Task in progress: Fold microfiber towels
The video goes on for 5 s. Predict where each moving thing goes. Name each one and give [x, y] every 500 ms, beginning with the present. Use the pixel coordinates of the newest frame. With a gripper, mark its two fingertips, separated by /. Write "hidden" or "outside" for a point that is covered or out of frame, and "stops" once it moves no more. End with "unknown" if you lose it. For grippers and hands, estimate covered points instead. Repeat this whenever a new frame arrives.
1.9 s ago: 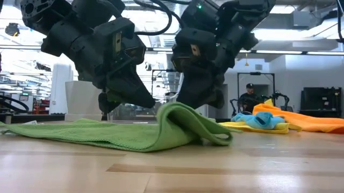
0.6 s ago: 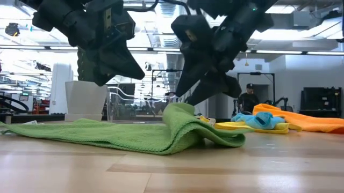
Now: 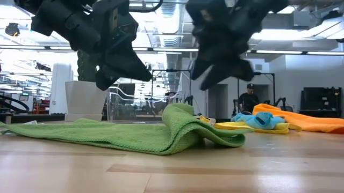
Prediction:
green microfiber towel: [137, 134] [137, 134] [134, 133] [131, 132] [128, 131] [129, 131] [129, 131] [121, 130] [119, 132] stops
robot's left gripper: [151, 78]/[151, 78] [152, 76]/[152, 76] [153, 63]/[153, 63] [151, 30]/[151, 30] [147, 26]/[147, 26] [143, 27]/[143, 27] [143, 28]/[143, 28] [143, 29]/[143, 29] [137, 26]/[137, 26] [119, 37]/[119, 37] [106, 75]/[106, 75]
robot's right gripper: [193, 81]/[202, 91] [226, 126]/[242, 136] [232, 132]/[236, 135] [172, 86]/[176, 90] [146, 66]/[156, 81] [199, 95]/[207, 107] [213, 125]/[219, 130] [144, 83]/[151, 93] [121, 76]/[126, 87] [158, 91]/[162, 95] [148, 98]/[152, 102]

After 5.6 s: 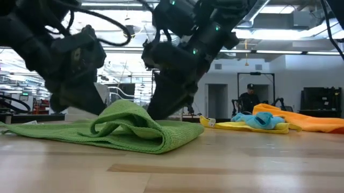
green microfiber towel: [117, 132] [120, 132] [123, 132] [126, 132] [128, 132] [127, 133] [126, 134] [126, 134] [126, 134] [127, 136] [128, 137]
robot's left gripper: [107, 115]/[107, 115] [105, 127]/[105, 127] [104, 129]/[104, 129] [104, 129]/[104, 129] [105, 129]/[105, 129] [105, 130]/[105, 130] [106, 129]/[106, 129] [106, 128]/[106, 128] [114, 123]/[114, 123] [121, 112]/[121, 112] [120, 114]/[120, 114]
robot's right gripper: [147, 125]/[151, 127] [154, 128]/[156, 129] [167, 118]/[168, 119] [187, 124]/[188, 125] [177, 97]/[181, 101] [145, 86]/[152, 94] [146, 138]/[151, 141] [127, 86]/[132, 92] [108, 77]/[114, 84] [107, 89]/[115, 94] [101, 143]/[111, 147]

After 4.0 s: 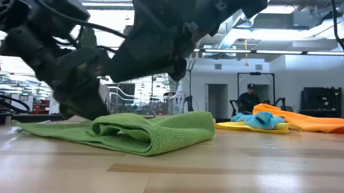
green microfiber towel: [126, 134] [127, 136] [128, 137] [129, 139] [130, 139] [130, 139] [130, 139] [132, 140] [132, 140] [130, 138] [125, 133]
robot's left gripper: [114, 123]/[114, 123] [121, 112]/[121, 112] [120, 114]/[120, 114] [138, 65]/[138, 65] [169, 72]/[169, 72] [166, 133]/[166, 133] [167, 131]/[167, 131] [144, 68]/[144, 68] [98, 112]/[98, 109] [89, 134]/[88, 134] [114, 99]/[114, 99]
robot's right gripper: [108, 77]/[114, 84] [107, 89]/[115, 94] [101, 143]/[111, 147] [141, 69]/[147, 76] [199, 111]/[205, 114] [217, 132]/[222, 133] [182, 133]/[187, 137] [182, 98]/[186, 107] [200, 77]/[203, 87] [204, 81]/[208, 91] [214, 69]/[218, 82]

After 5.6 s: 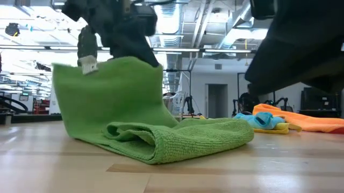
green microfiber towel: [139, 117] [157, 117] [165, 124] [167, 126] [168, 131] [168, 135] [168, 135] [169, 136] [170, 136] [173, 137] [178, 138]
robot's left gripper: [157, 66]/[157, 66] [200, 61]/[200, 61] [223, 79]/[223, 79] [222, 84]/[222, 84] [223, 82]/[233, 58] [187, 46]/[189, 27] [168, 117]/[169, 112] [174, 116]/[176, 113] [158, 116]/[158, 114] [154, 134]/[154, 134] [164, 112]/[164, 111]
robot's right gripper: [250, 80]/[254, 93] [278, 79]/[279, 94] [288, 80]/[288, 95] [287, 80]/[288, 95] [287, 79]/[287, 94] [203, 69]/[210, 78] [222, 139]/[229, 143] [199, 72]/[205, 81] [183, 127]/[191, 130] [181, 105]/[189, 110] [227, 137]/[234, 140]

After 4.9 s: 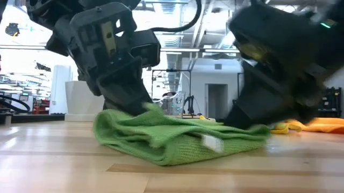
green microfiber towel: [177, 138] [179, 137] [181, 144] [185, 141] [185, 141] [185, 141] [184, 140] [189, 140] [191, 142] [142, 92] [136, 67]
robot's left gripper: [158, 121]/[158, 120] [136, 82]/[136, 82] [113, 129]/[113, 129] [120, 96]/[120, 95] [173, 76]/[173, 76] [187, 125]/[187, 124] [188, 124]/[188, 124] [156, 103]/[156, 103] [103, 63]/[103, 63] [88, 16]/[88, 16] [81, 21]/[81, 21]
robot's right gripper: [221, 130]/[228, 133] [183, 44]/[190, 57] [174, 148]/[184, 154] [178, 62]/[186, 77] [245, 95]/[252, 102] [260, 92]/[268, 101] [216, 115]/[230, 123] [228, 148]/[236, 147] [221, 134]/[221, 134] [150, 62]/[150, 62] [148, 43]/[148, 43]

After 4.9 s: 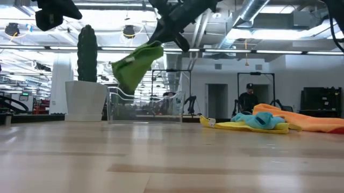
green microfiber towel: [136, 65] [137, 75] [137, 87] [136, 99] [136, 103] [136, 107] [136, 110] [139, 118] stops
robot's left gripper: [82, 19]/[82, 19] [79, 25]/[79, 25] [78, 27]/[78, 27] [80, 28]/[80, 28] [80, 28]/[80, 28] [80, 28]/[80, 28] [80, 28]/[80, 28] [80, 28]/[80, 28] [96, 32]/[99, 22] [115, 48]/[119, 34] [119, 47]/[124, 33]
robot's right gripper: [148, 46]/[148, 46] [145, 54]/[145, 54] [129, 63]/[129, 64] [139, 79]/[139, 80] [134, 76]/[135, 77] [133, 86]/[134, 87] [147, 96]/[152, 99] [163, 66]/[169, 69] [230, 38]/[237, 39] [312, 88]/[323, 87] outside

